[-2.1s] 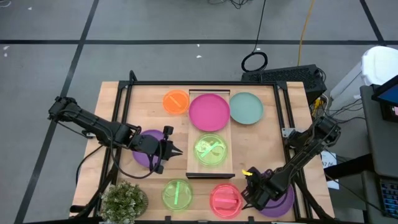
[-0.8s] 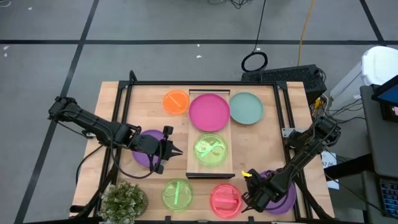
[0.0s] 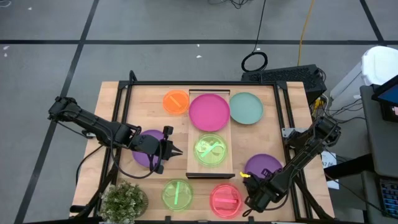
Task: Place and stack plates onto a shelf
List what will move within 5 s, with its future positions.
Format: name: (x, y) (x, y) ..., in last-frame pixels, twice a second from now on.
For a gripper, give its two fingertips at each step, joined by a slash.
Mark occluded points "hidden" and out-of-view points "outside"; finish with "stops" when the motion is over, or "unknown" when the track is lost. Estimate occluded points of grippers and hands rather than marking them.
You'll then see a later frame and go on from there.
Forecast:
purple plate: (264, 172) (265, 171) (266, 168) (265, 160) (261, 149) (257, 137) (244, 124) (224, 112) (210, 106) (208, 106) (209, 109)
robot's right gripper: (254, 191)/(254, 190) (258, 194)/(260, 190) (261, 189)/(261, 189) (260, 178)/(260, 178) (258, 166)/(258, 166) (255, 156)/(255, 156) (247, 144)/(247, 144) (229, 131)/(229, 131) (215, 121)/(215, 121) (214, 125)/(214, 125) (216, 127)/(216, 126)

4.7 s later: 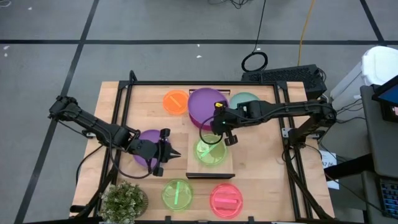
robot's left gripper: (181, 155)/(180, 156) (181, 155)/(180, 156) (181, 155)/(180, 156) (180, 155)/(180, 156) (178, 155)/(177, 156) (174, 149)/(174, 151) (170, 144)/(170, 145) (170, 129)/(170, 131) (169, 119)/(170, 120) stops
robot's right gripper: (214, 125)/(214, 125) (216, 127)/(215, 126) (214, 130)/(214, 129) (216, 133)/(215, 127) (226, 149)/(226, 142) (237, 145)/(238, 138) stops

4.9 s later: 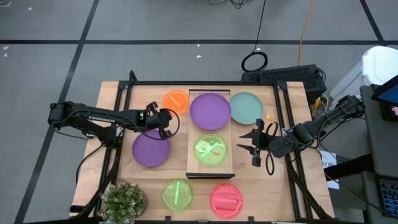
robot's left gripper: (169, 118)/(169, 119) (170, 117)/(172, 123) (172, 117)/(173, 123) (171, 113)/(171, 119) (171, 112)/(171, 118) (170, 109)/(171, 115) (169, 109)/(170, 115) (166, 107)/(167, 113) (167, 105)/(169, 111) (169, 109)/(170, 115) (171, 109)/(172, 115)

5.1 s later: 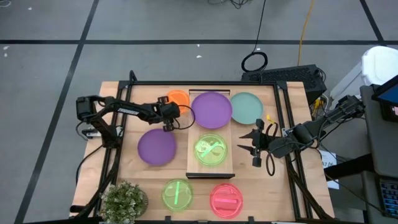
translucent orange plate: (177, 102) (177, 101) (170, 100) (168, 100) (173, 104) (180, 112) (187, 121) (193, 129) (202, 139) (211, 150) (210, 147)
robot's left gripper: (171, 109)/(172, 115) (170, 110)/(170, 112) (169, 112)/(169, 112) (165, 111)/(165, 111) (168, 118)/(168, 118) (175, 129)/(175, 129) (176, 138)/(176, 138) (178, 145)/(178, 145) (194, 164)/(194, 164) (199, 165)/(199, 165) (198, 161)/(198, 161)
robot's right gripper: (237, 145)/(238, 138) (237, 145)/(238, 138) (237, 145)/(238, 138) (237, 145)/(238, 138) (237, 142)/(238, 136) (233, 123)/(234, 121) (233, 116)/(233, 116) (232, 115)/(232, 115) (232, 115)/(232, 115) (239, 112)/(239, 112) (239, 113)/(239, 113)

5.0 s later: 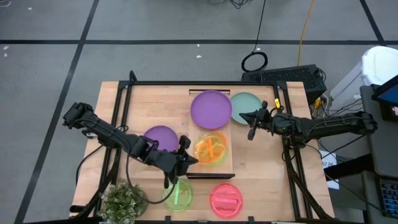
teal plate: (246, 108) (246, 108) (246, 108) (246, 108) (246, 108) (247, 108) (247, 110) (248, 110) (251, 109) (250, 103) (254, 94)
robot's right gripper: (239, 113)/(239, 113) (239, 114)/(239, 114) (239, 115)/(239, 115) (245, 116)/(245, 116) (245, 121)/(247, 117) (243, 122)/(246, 117) (241, 127)/(243, 121) (244, 125)/(245, 122) (244, 123)/(244, 123) (242, 118)/(242, 118) (244, 110)/(244, 110)

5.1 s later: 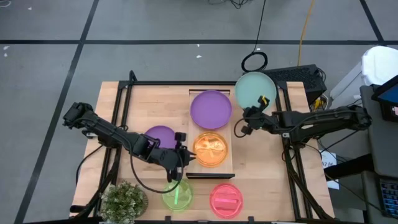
teal plate: (256, 91) (240, 88) (219, 98) (212, 104) (210, 108) stops
robot's left gripper: (196, 155)/(195, 158) (192, 159)/(191, 162) (191, 159)/(191, 162) (190, 159)/(190, 161) (190, 159)/(190, 161) (190, 158)/(189, 161) (189, 158)/(189, 161) (189, 158)/(189, 161) (189, 158)/(189, 161) (188, 159)/(188, 162) (186, 165)/(186, 168)
robot's right gripper: (243, 108)/(243, 108) (231, 108)/(231, 108) (214, 120)/(214, 120) (207, 125)/(207, 125) (207, 126)/(207, 125) (207, 127)/(207, 124) (210, 129)/(211, 124) (215, 142)/(215, 137) (222, 164)/(221, 158) (232, 185)/(230, 179) (244, 210)/(242, 206)

